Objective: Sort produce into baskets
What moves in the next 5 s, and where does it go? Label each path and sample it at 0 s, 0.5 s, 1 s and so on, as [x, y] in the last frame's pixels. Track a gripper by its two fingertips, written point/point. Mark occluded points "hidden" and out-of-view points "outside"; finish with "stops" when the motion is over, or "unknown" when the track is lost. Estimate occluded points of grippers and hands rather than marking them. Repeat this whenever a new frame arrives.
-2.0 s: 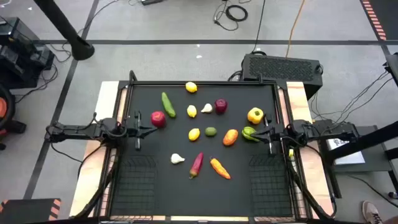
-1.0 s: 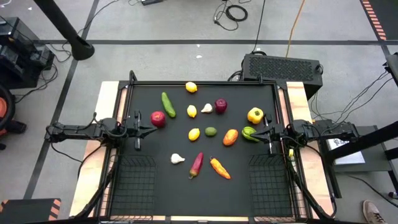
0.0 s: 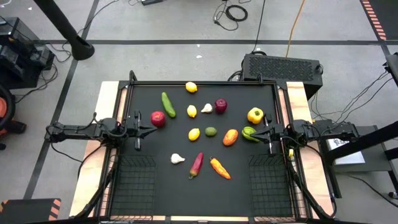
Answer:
left gripper: [157, 129]/[157, 128] [157, 129]/[157, 128] [157, 129]/[157, 128] [157, 128]/[157, 127] [157, 127]/[157, 125] [157, 126]/[157, 125] [157, 126]/[157, 125] [157, 126]/[157, 125] [140, 110]/[140, 108] [141, 98]/[141, 97] [160, 117]/[160, 116]

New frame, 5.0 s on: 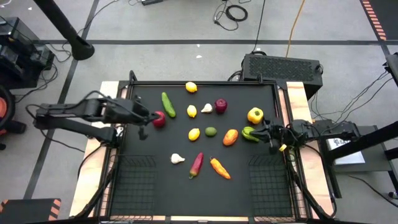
left gripper: [160, 117]/[160, 116] [170, 119]/[170, 118] [175, 138]/[175, 137] [179, 150]/[180, 148] [181, 161]/[183, 151] [178, 164]/[181, 153] [176, 165]/[179, 154] [176, 164]/[179, 155] [169, 165]/[172, 158] [156, 168]/[162, 163] [144, 171]/[151, 167]
right gripper: [249, 134]/[249, 133] [254, 114]/[254, 113] [238, 126]/[238, 124] [231, 127]/[231, 125] [229, 127]/[229, 126] [229, 127]/[229, 126] [229, 127]/[229, 126] [229, 127]/[229, 126] [229, 128]/[229, 127] stops

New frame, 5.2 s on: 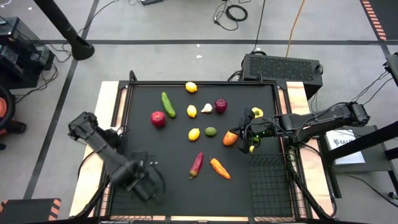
left gripper: [139, 172]/[147, 169] [132, 172]/[141, 168] [125, 171]/[135, 166] [134, 161]/[146, 155] [148, 148]/[162, 141] [158, 125]/[158, 113] [167, 116]/[163, 103] [175, 117]/[173, 104] [180, 118]/[179, 105] stops
right gripper: [229, 131]/[229, 130] [228, 130]/[228, 128] [227, 128]/[227, 127] [221, 128]/[221, 126] [215, 128]/[215, 126] [214, 114]/[215, 106] [214, 109]/[216, 98] [216, 111]/[218, 99] [217, 113]/[219, 100] stops

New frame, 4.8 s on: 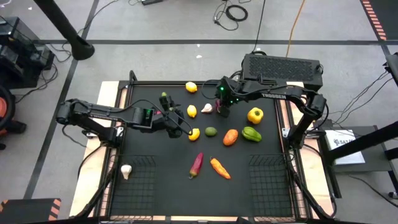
red onion: [221, 106] [222, 107] [235, 128] [256, 162] [259, 170] hidden hidden hidden [263, 172] stops
left gripper: [180, 118]/[179, 105] [180, 118]/[179, 105] [174, 117]/[172, 104] [165, 115]/[159, 103] [164, 116]/[156, 104] [164, 116]/[156, 105] [164, 116]/[156, 105] [164, 115]/[156, 104] [168, 110]/[155, 101] stops
right gripper: [219, 112]/[220, 100] [220, 114]/[222, 101] [234, 135]/[232, 121] [257, 168]/[251, 155] [261, 176]/[255, 163] [263, 177]/[258, 164] [264, 178]/[263, 164] [254, 166]/[268, 151] [238, 138]/[251, 123] [225, 123]/[236, 111] [216, 127]/[226, 114]

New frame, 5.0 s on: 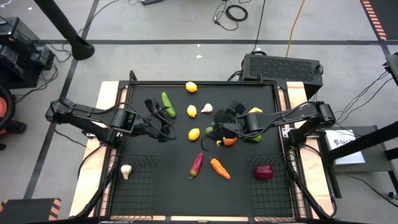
green lime: [211, 131] hidden hidden hidden hidden hidden [228, 148] hidden hidden hidden hidden
left gripper: [169, 108]/[155, 100] [168, 113]/[155, 104] [166, 118]/[154, 109] [165, 118]/[154, 110] [166, 120]/[153, 113] [166, 120]/[153, 114] [166, 120]/[153, 114] [166, 120]/[153, 114] [166, 120]/[154, 114] [167, 120]/[154, 113] [172, 121]/[163, 111]
right gripper: [216, 127]/[226, 114] [209, 133]/[214, 119] [209, 137]/[212, 123] [210, 137]/[211, 125] [210, 136]/[211, 126] [211, 137]/[213, 128] [229, 152]/[226, 143] [262, 175]/[257, 166] [263, 177]/[258, 166] [263, 178]/[259, 167] [257, 166]/[261, 154]

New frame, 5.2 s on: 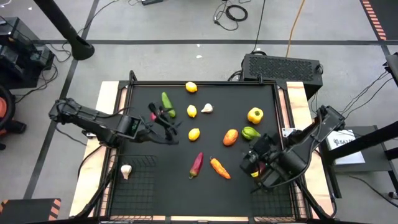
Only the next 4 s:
left gripper: [175, 121]/[169, 110] [192, 127]/[188, 116] [194, 133]/[195, 120] [193, 141]/[195, 129] [194, 156]/[199, 145] [195, 164]/[200, 153] [194, 170]/[202, 160] stops
right gripper: [253, 157]/[262, 144] [233, 136]/[249, 124] [232, 132]/[249, 122] [231, 132]/[249, 122] [231, 132]/[248, 122] [231, 132]/[246, 122] [231, 133]/[245, 121] [229, 137]/[242, 124] [227, 145]/[237, 132]

